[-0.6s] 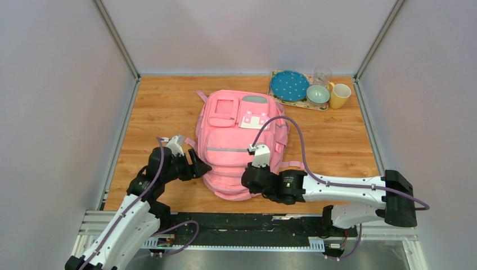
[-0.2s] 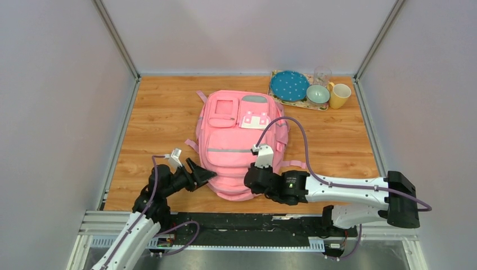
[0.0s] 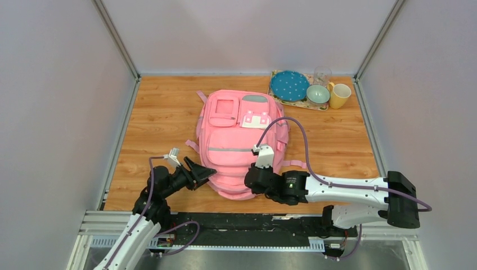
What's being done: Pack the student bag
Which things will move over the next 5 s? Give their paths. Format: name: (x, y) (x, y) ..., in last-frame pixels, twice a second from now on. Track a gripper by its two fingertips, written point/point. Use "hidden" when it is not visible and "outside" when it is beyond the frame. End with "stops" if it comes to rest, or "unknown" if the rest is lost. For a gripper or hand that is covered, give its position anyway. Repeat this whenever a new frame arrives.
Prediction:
robot's left gripper: (211, 176)/(215, 170) (213, 178)/(213, 178) (201, 168)/(201, 168) (203, 176)/(208, 172) (204, 176)/(209, 170) (207, 173)/(213, 168) (205, 181)/(213, 175) (214, 186)/(218, 184) (208, 178)/(208, 178) stops
robot's right gripper: (252, 179)/(252, 179) (252, 179)/(252, 179) (261, 171)/(261, 171) (269, 169)/(269, 169) (268, 171)/(268, 171) (267, 172)/(267, 172) (265, 172)/(265, 172) (265, 172)/(265, 172) (270, 165)/(270, 165) (275, 153)/(275, 153) (278, 146)/(278, 146)

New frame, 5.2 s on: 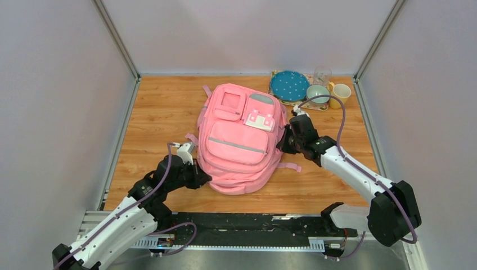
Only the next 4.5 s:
pink backpack: (241, 139) (247, 145) stops
robot's left gripper: (210, 177)/(210, 177) (216, 185)/(224, 188) (192, 162)/(207, 166) (188, 149)/(206, 151) (207, 167)/(219, 166) (206, 164)/(219, 164) (170, 160)/(187, 155) (165, 162)/(181, 156) stops
robot's right gripper: (280, 145)/(280, 145) (290, 143)/(296, 145) (291, 154)/(304, 160) (286, 159)/(301, 169) (281, 164)/(294, 174) (283, 150)/(300, 158) (298, 145)/(319, 153) (311, 143)/(332, 151) (315, 141)/(337, 148) (310, 129)/(332, 135)

